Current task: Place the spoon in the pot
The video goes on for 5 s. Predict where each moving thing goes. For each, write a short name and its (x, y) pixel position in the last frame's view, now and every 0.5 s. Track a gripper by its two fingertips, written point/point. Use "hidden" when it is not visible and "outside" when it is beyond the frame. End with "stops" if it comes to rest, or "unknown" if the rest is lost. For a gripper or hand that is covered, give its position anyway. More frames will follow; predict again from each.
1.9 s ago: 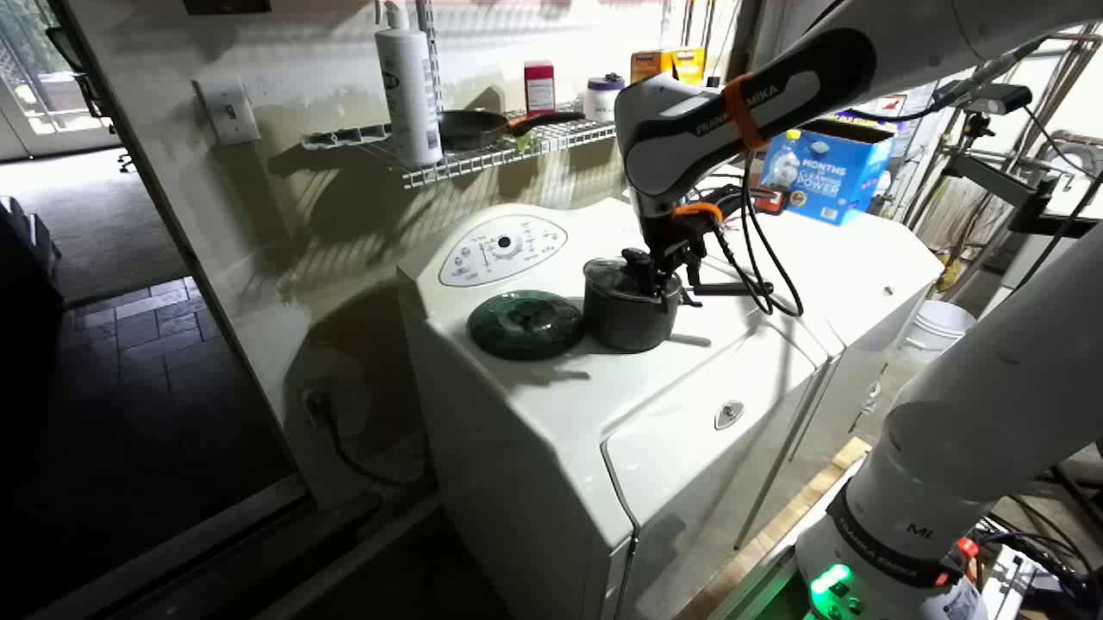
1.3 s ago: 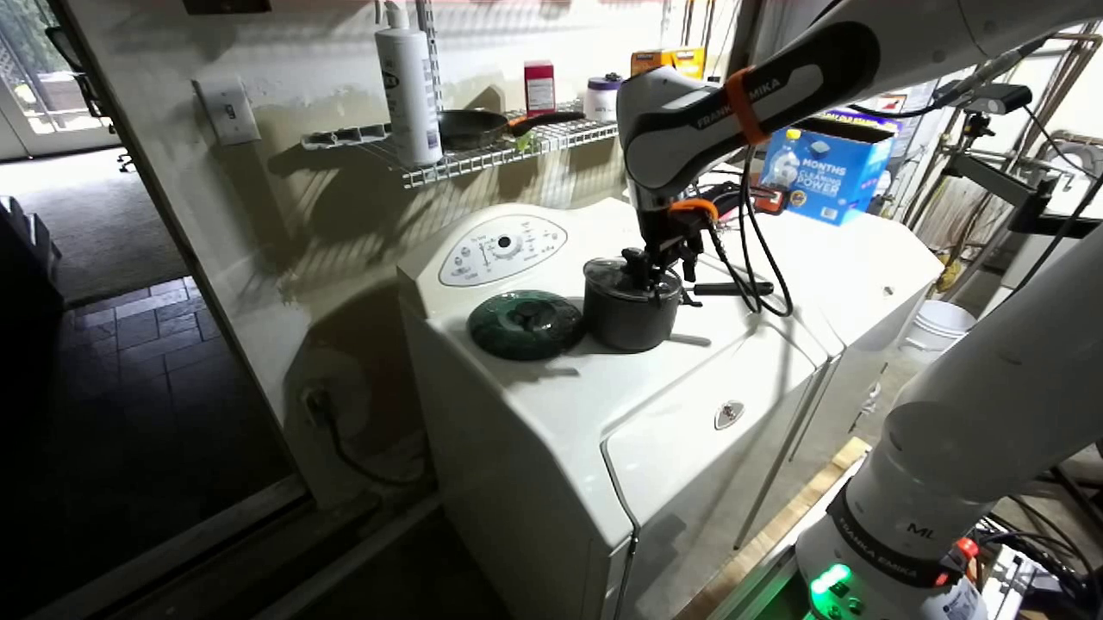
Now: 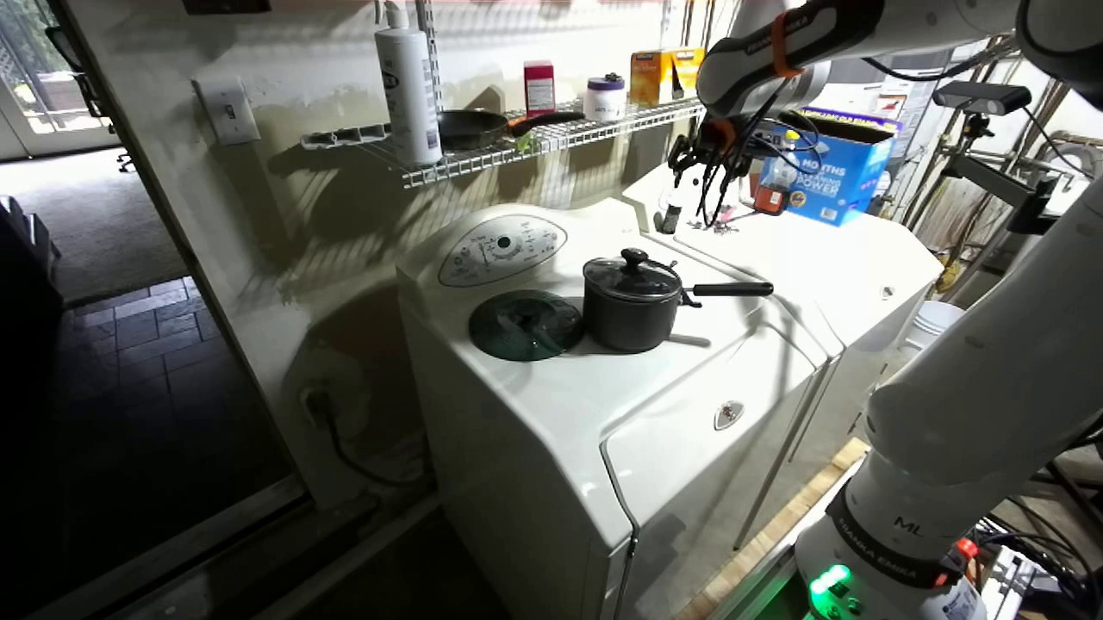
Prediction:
metal spoon: (662, 270) (662, 270) (662, 270) (662, 270) (662, 270) (662, 270) (662, 270) (662, 269) (661, 252) (662, 229) (659, 214)
gripper: (721, 189)/(679, 184) (718, 198)/(676, 195) (706, 235)/(666, 233) (703, 249)/(665, 247) (700, 257)/(664, 252) (689, 265)/(659, 258) (675, 268)/(663, 265) (672, 267)/(665, 265) (673, 254)/(665, 252) (675, 219)/(667, 217) (675, 196)/(667, 194)

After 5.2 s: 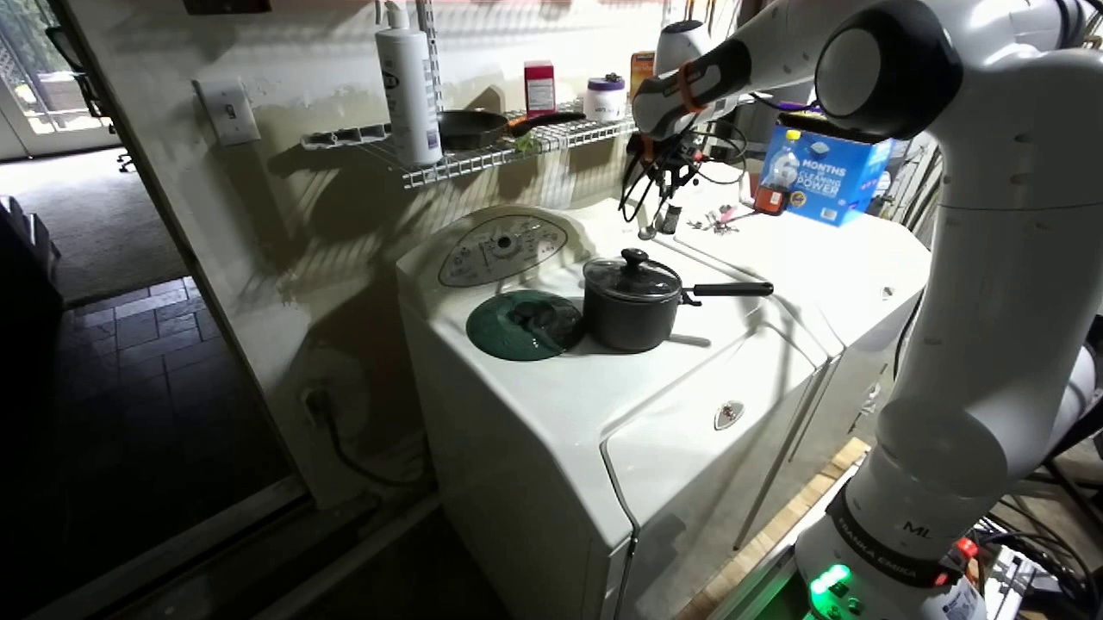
metal spoon: (655, 217) (660, 210) (662, 214) (657, 229) (656, 235) (655, 236) stops

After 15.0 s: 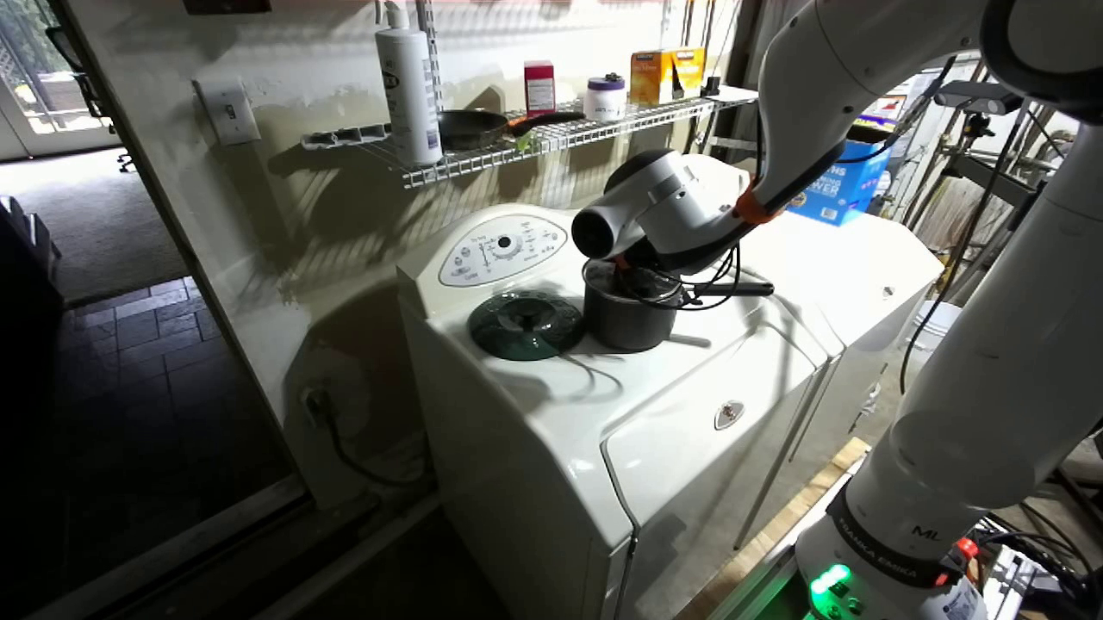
gripper: (668, 192)/(658, 191) (668, 196)/(658, 195) (668, 200)/(658, 199) (667, 201)/(657, 200) (668, 206)/(659, 205) (669, 210)/(659, 210) (668, 211)/(659, 211) (675, 211)/(651, 211) (681, 212)/(641, 211) (682, 213)/(642, 212) (679, 206)/(638, 205)

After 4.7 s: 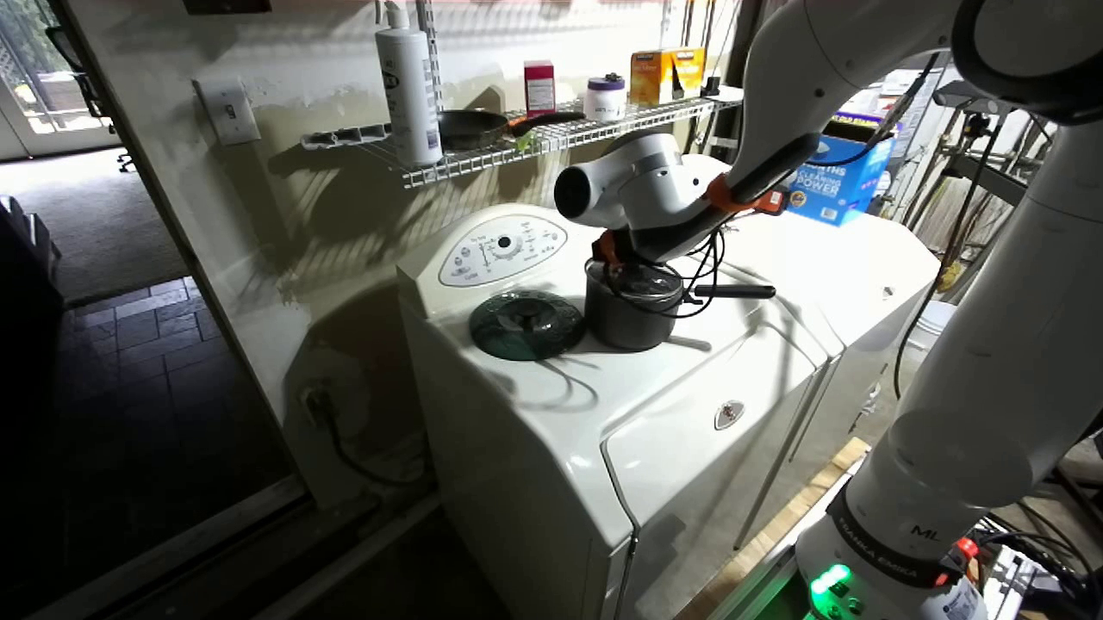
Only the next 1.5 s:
gripper: (681, 211)/(641, 211) (675, 206)/(632, 205) (688, 198)/(641, 200) (715, 190)/(665, 190)

